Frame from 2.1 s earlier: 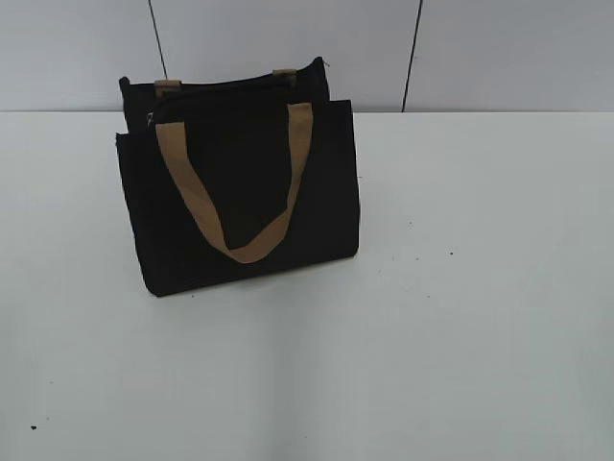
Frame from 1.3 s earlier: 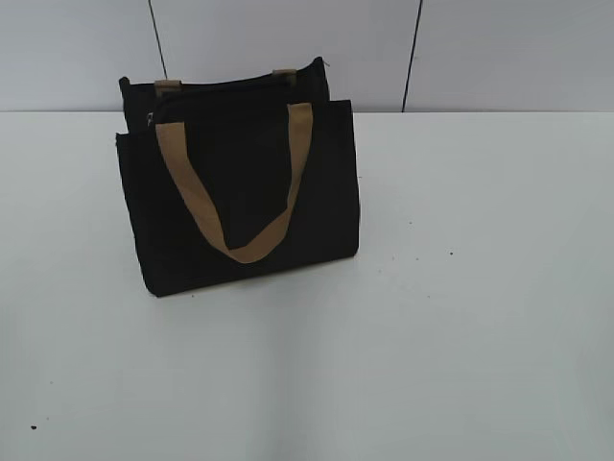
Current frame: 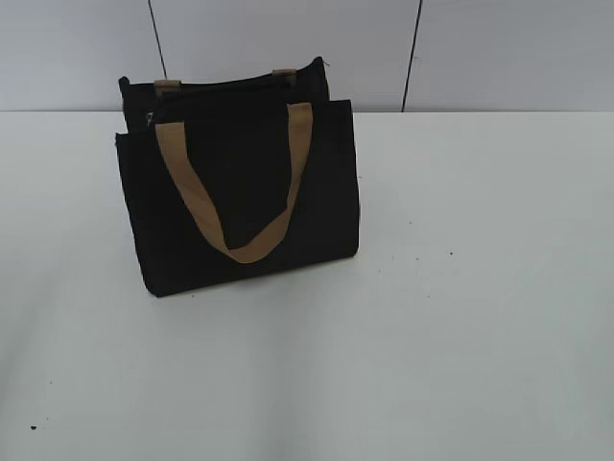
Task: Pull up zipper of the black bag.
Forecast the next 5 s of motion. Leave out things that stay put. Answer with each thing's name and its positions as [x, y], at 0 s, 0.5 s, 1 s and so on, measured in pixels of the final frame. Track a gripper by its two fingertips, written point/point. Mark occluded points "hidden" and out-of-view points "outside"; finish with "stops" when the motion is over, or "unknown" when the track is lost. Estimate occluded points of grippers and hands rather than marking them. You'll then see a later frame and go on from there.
metal zipper pull with ring: [150, 120] [150, 120] [150, 120] [150, 120] [150, 120] [152, 119] [146, 117] [122, 105] [127, 108] [131, 109] [138, 107]
robot's left gripper: outside outside/[11, 146] [26, 130]/[55, 144] [88, 169]/[108, 195] [134, 172]/[150, 197] [158, 196]/[169, 216] [160, 195]/[162, 199] [139, 159]/[142, 162] [141, 160]/[142, 161] [144, 158]/[144, 159] [139, 139]/[140, 140]
robot's right gripper: outside outside outside outside outside outside outside outside [603, 30]/outside outside [111, 48]/[151, 49]

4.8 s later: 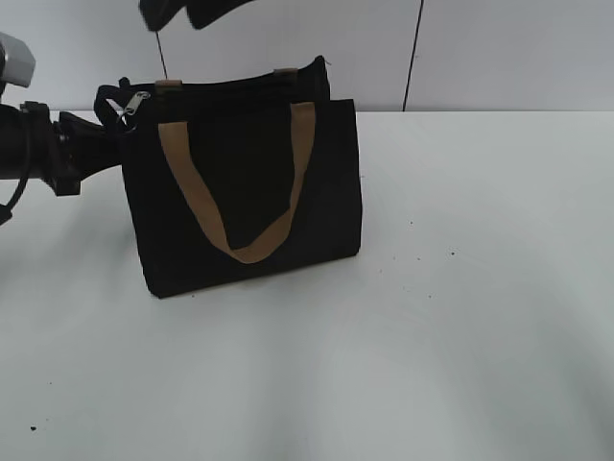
metal zipper pull with ring: [133, 107] [146, 107] [151, 111] [150, 115] [146, 117] [150, 121] [159, 112] [163, 108] [178, 96] [164, 106] [162, 108]
robot's left gripper: [140, 145]/[141, 147] [140, 138]/[141, 139] [142, 136]/[143, 137] [142, 136]/[142, 137] [145, 132]/[145, 133] [142, 134]/[142, 135] [124, 148]/[125, 149] [125, 148]/[126, 149] [125, 158]/[126, 159] [116, 167]/[117, 168] [118, 167]/[119, 167]
robot's right gripper: [149, 21]/[188, 21] [129, 86]/[166, 86] [134, 79]/[167, 72] [135, 113]/[168, 106] [144, 119]/[162, 115] [156, 116]/[156, 116] [162, 96]/[162, 96] [167, 91]/[167, 91] [187, 76]/[187, 76] [202, 76]/[202, 76] [181, 80]/[182, 79]

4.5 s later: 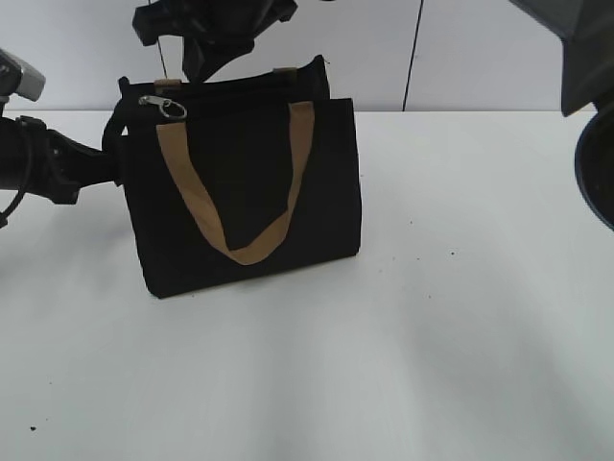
metal zipper pull with ring: [164, 106] [162, 108] [161, 110] [159, 111] [158, 111] [157, 111] [157, 111] [156, 112] [151, 109] stops
robot's left gripper: [117, 167]/[118, 167] [118, 167]/[119, 168] [125, 162]/[126, 163] [128, 161]/[129, 162] [128, 161]/[129, 162] [128, 161]/[129, 162] [128, 160]/[129, 161] [129, 160]/[130, 161] stops
robot's right gripper: [200, 76]/[200, 76] [185, 80]/[185, 79] [143, 110]/[173, 102] [143, 128]/[163, 123] [141, 121]/[173, 119] [161, 104]/[193, 108] [159, 98]/[192, 102] [150, 114]/[185, 117] [135, 110]/[171, 114] [133, 108]/[161, 112] [126, 121]/[151, 126]

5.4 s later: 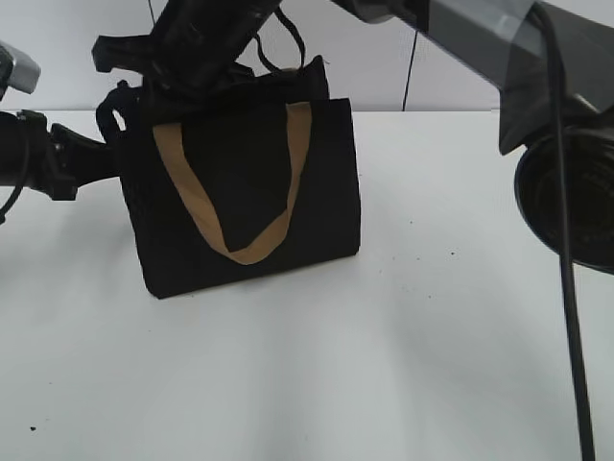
metal zipper pull with ring: [153, 112] [166, 110] [174, 109] [175, 110] [179, 106] [185, 95] [235, 77] [282, 62] [301, 70] [296, 92] [296, 92]
robot's left gripper: [129, 161]/[130, 162] [106, 169]/[108, 169] [100, 171]/[101, 171] [105, 169]/[106, 170] [108, 169]/[109, 170] [108, 171]/[109, 171] [101, 176]/[102, 176] [100, 174]/[101, 175] [102, 172]/[106, 175] [43, 122]/[88, 133] outside
robot's right gripper: [143, 124]/[143, 124] [172, 95]/[172, 95] [196, 89]/[196, 89] [163, 86]/[194, 90] [167, 119]/[189, 121] [189, 83]/[190, 83] [238, 77]/[238, 77] [308, 40]/[308, 40] [308, 20]/[317, 19] outside outside

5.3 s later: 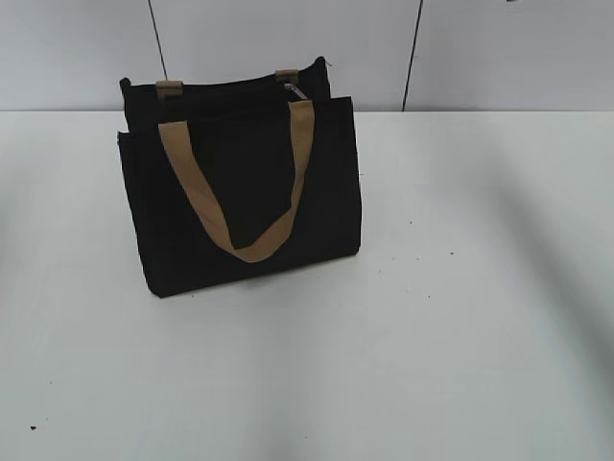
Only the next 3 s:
robot's right gripper: [527, 1]/outside outside outside outside stops

